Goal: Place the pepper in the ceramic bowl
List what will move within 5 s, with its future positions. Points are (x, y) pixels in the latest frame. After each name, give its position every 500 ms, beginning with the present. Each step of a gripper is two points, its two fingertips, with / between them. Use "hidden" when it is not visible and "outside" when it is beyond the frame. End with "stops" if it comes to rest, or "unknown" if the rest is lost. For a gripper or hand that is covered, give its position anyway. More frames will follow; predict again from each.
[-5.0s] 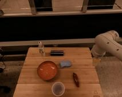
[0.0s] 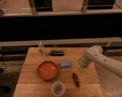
dark red pepper: (76, 80) (76, 80) (76, 80) (76, 80) (76, 79) (75, 78) (75, 77) (74, 76) (73, 75) (73, 74) (72, 73)
robot's right gripper: (79, 80)/(77, 67) (78, 82)/(75, 68) (77, 83)/(74, 69) (77, 84)/(73, 70) (81, 85)/(71, 74) (82, 87)/(70, 79) (81, 88)/(70, 81) (78, 86)/(73, 83) (76, 82)/(75, 82) (74, 79)/(74, 78) (73, 77)/(72, 77)

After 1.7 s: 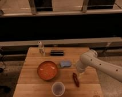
dark red pepper: (76, 80) (75, 79) (75, 78) (74, 77) (74, 76) (73, 75) (73, 73) (71, 73) (69, 72) (67, 71) (65, 70)
robot's right gripper: (79, 84)/(72, 71) (82, 86)/(70, 76) (82, 88)/(69, 80) (79, 87)/(71, 82) (77, 85)/(74, 83) (75, 81)/(75, 81) (74, 78)/(73, 78) (71, 76)/(70, 75) (69, 74)/(68, 74) (66, 73)/(65, 73) (63, 72)/(62, 72)

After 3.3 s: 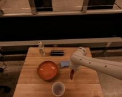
dark red pepper: (72, 73) (70, 72) (68, 71) (66, 71) (64, 70) (62, 69) (60, 68) (58, 67) (56, 67) (54, 66) (52, 65)
robot's right gripper: (73, 77)/(72, 77) (69, 75)/(68, 74) (66, 74)/(65, 73) (64, 73)/(63, 72) (61, 72)/(60, 71) (59, 71)/(58, 71) (56, 70)/(55, 70) (55, 70)/(54, 69) (54, 69)/(53, 69) (53, 69)/(52, 69) (52, 69)/(51, 68)

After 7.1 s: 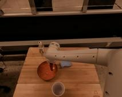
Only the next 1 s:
robot's right gripper: (51, 68)/(50, 68) (53, 69)/(47, 68) (57, 69)/(44, 68)

